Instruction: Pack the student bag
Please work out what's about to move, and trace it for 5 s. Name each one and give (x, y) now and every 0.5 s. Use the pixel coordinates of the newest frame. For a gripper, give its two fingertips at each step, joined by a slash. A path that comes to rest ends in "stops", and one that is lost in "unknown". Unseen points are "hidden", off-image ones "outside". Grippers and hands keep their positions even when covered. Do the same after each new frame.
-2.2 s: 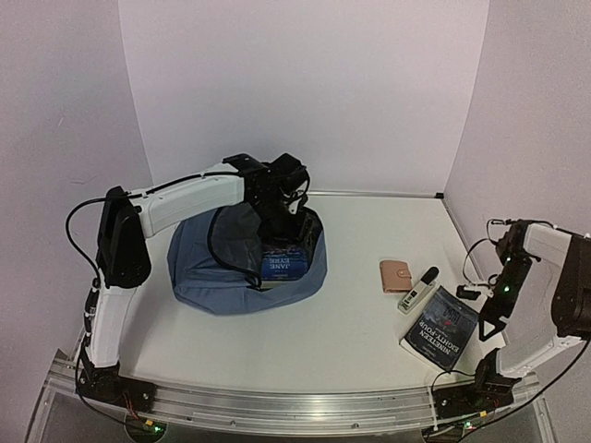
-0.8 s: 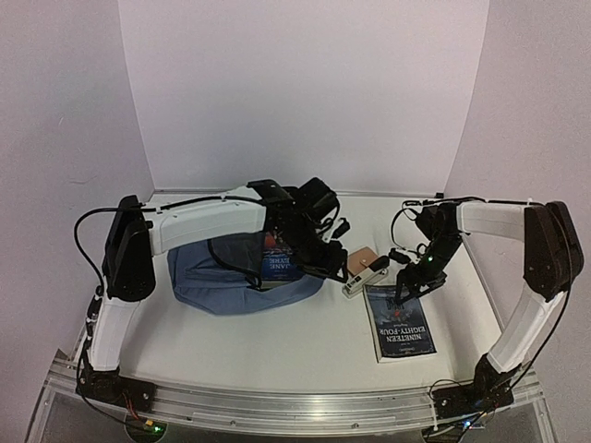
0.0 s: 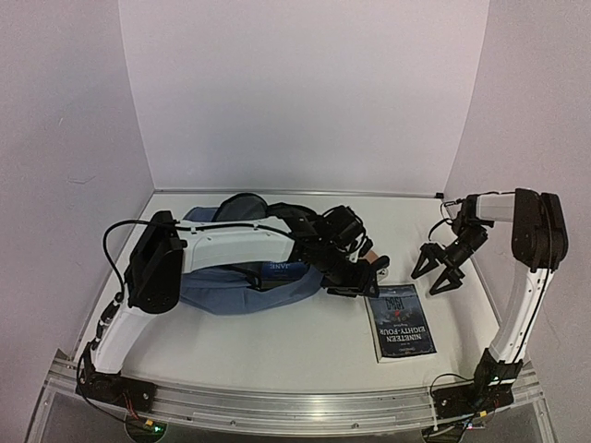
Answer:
Nineteen Eighty-Four book: (399, 322) (397, 321) (396, 320) (387, 319) (383, 294) (383, 258) (383, 244) (366, 219) (348, 200) (336, 197) (319, 203)
robot's left gripper: (357, 295)/(378, 296) (362, 316)/(381, 313) (370, 312)/(374, 311) (370, 306)/(373, 306) (368, 278)/(372, 277) (363, 237)/(366, 236) (360, 227)/(364, 226) (282, 212)/(314, 204) (259, 231)/(290, 228) (245, 235)/(272, 233) (253, 239)/(253, 239)
robot's right gripper: (409, 267)/(423, 287) (403, 289)/(415, 310) (403, 274)/(406, 290) (409, 250)/(413, 271) (415, 243)/(417, 262) (411, 235)/(406, 251) (396, 232)/(395, 235) (382, 212)/(382, 215) (363, 195)/(364, 198) (352, 196)/(352, 199) (333, 201)/(334, 205)

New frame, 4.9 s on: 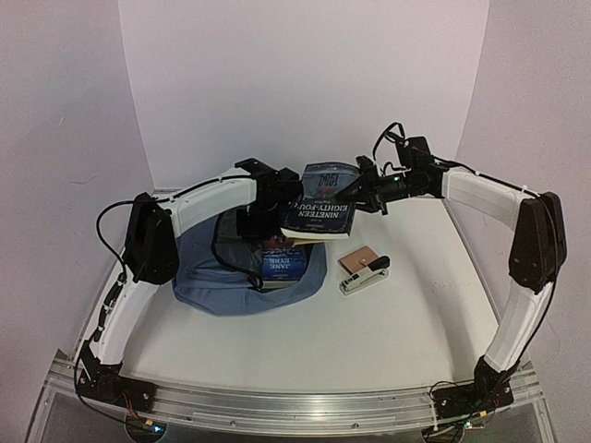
Nineteen Eighty-Four book: (322, 201) (301, 212) (288, 226) (280, 240) (275, 249) (274, 252) (280, 254) (285, 258) (286, 260) hidden hidden
robot's left gripper: (251, 239)/(257, 239) (241, 231)/(242, 231) (244, 232)/(245, 232) (249, 234)/(249, 234) (253, 235)/(253, 235) (251, 234)/(251, 234) (256, 236)/(257, 236) (249, 235)/(274, 228) (240, 249)/(264, 240) (271, 247)/(297, 240) (212, 271)/(239, 258)
robot's right gripper: (337, 199)/(337, 203) (307, 207)/(309, 210) (305, 245)/(307, 247) (284, 252)/(286, 253) (272, 251)/(275, 254) (289, 220)/(301, 226) (300, 226)/(315, 225) (306, 233)/(306, 233) (310, 233)/(317, 236) (349, 211)/(359, 214) (298, 288)/(304, 277)

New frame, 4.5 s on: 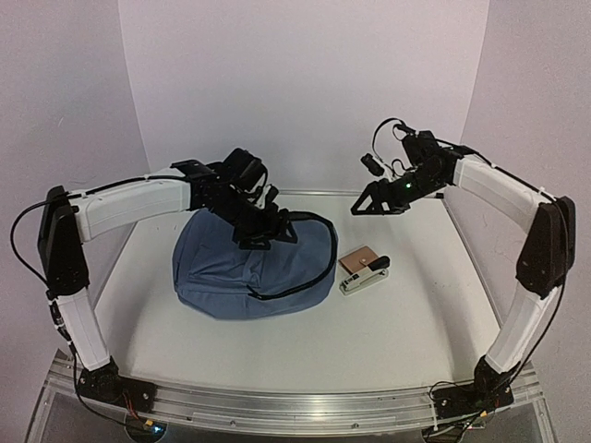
robot's left gripper: (271, 247)/(297, 240) (212, 271)/(239, 258) (178, 282)/(203, 265) (167, 284)/(192, 266) (165, 285)/(191, 269) (186, 282)/(211, 274) (202, 276)/(227, 273) (205, 274)/(230, 271) (204, 274)/(229, 270) (214, 270)/(239, 271) (246, 280)/(267, 293)
robot's right gripper: (349, 211)/(359, 214) (298, 288)/(304, 277) (238, 315)/(246, 306) (236, 304)/(246, 295) (245, 307)/(247, 305) (258, 289)/(259, 288) (269, 287)/(275, 287) (260, 289)/(268, 289) (264, 292)/(268, 292) (278, 283)/(278, 283) (297, 281)/(297, 281)

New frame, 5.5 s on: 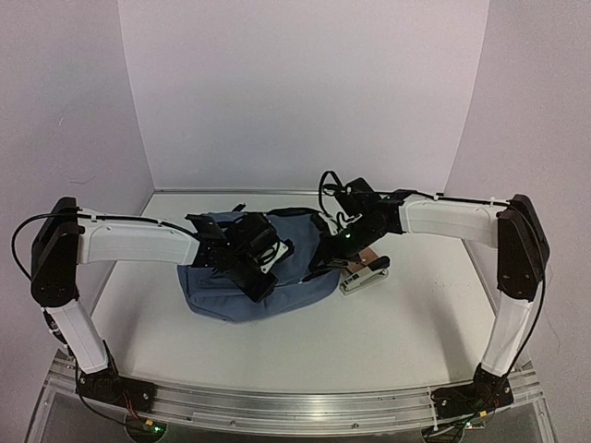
robot's left gripper: (265, 289)/(269, 293) (260, 285)/(261, 286) (245, 282)/(246, 283) (236, 304)/(237, 305) (231, 301)/(231, 301) (247, 276)/(264, 295) (285, 306)/(286, 308) (266, 324)/(267, 325) (234, 299)/(234, 300) (218, 269)/(234, 285) (274, 287)/(287, 303)
robot's right gripper: (307, 274)/(307, 274) (326, 260)/(326, 260) (321, 247)/(321, 247) (319, 268)/(319, 268) (332, 269)/(332, 269) (306, 272)/(306, 272) (313, 267)/(313, 267) (330, 236)/(330, 236) (343, 268)/(343, 268) (301, 261)/(301, 261) (301, 259)/(301, 259)

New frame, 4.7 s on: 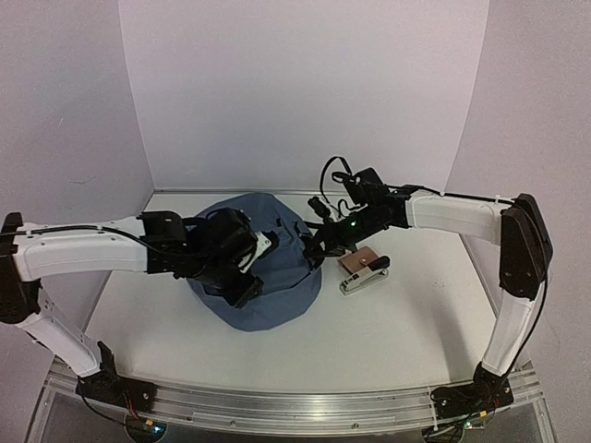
robot's left gripper: (241, 277)/(257, 294) (285, 294)/(287, 297) (266, 310)/(266, 310) (256, 298)/(276, 322) (293, 303)/(297, 306) (288, 309)/(288, 309) (277, 316)/(284, 323) (209, 262)/(248, 257) (174, 300)/(210, 282) (187, 308)/(200, 299) (185, 270)/(194, 266)
robot's right gripper: (301, 259)/(301, 259) (303, 258)/(303, 258) (319, 245)/(319, 245) (309, 256)/(309, 256) (309, 255)/(309, 255) (305, 238)/(305, 238) (308, 241)/(308, 241) (310, 241)/(317, 246) (286, 199)/(301, 204) (292, 241)/(298, 244) (298, 280)/(304, 283)

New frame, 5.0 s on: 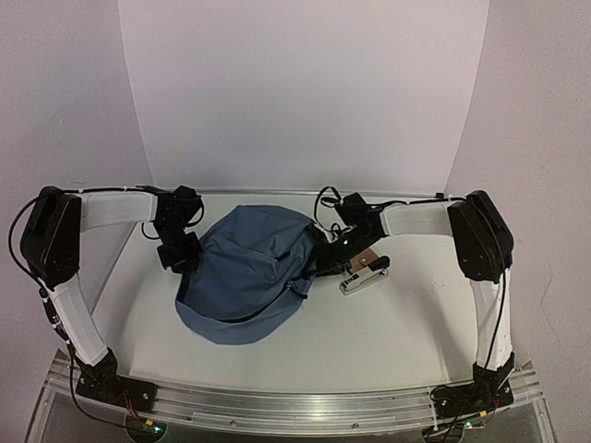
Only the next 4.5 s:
blue backpack: (248, 272) (244, 274) (244, 274) (245, 280) stops
robot's left gripper: (186, 272)/(194, 268) (182, 237)/(203, 228) (169, 282)/(193, 269) (187, 276)/(197, 271) (188, 246)/(206, 237) (167, 266)/(187, 250) (164, 268)/(184, 251) (161, 272)/(180, 256) (177, 280)/(195, 272) (209, 285)/(229, 284)
robot's right gripper: (299, 276)/(305, 279) (292, 271)/(300, 271) (296, 225)/(308, 227) (301, 274)/(308, 275) (298, 284)/(306, 280) (249, 294)/(255, 286) (236, 317)/(243, 309) (235, 311)/(237, 309) (238, 297)/(238, 297) (238, 288)/(238, 288)

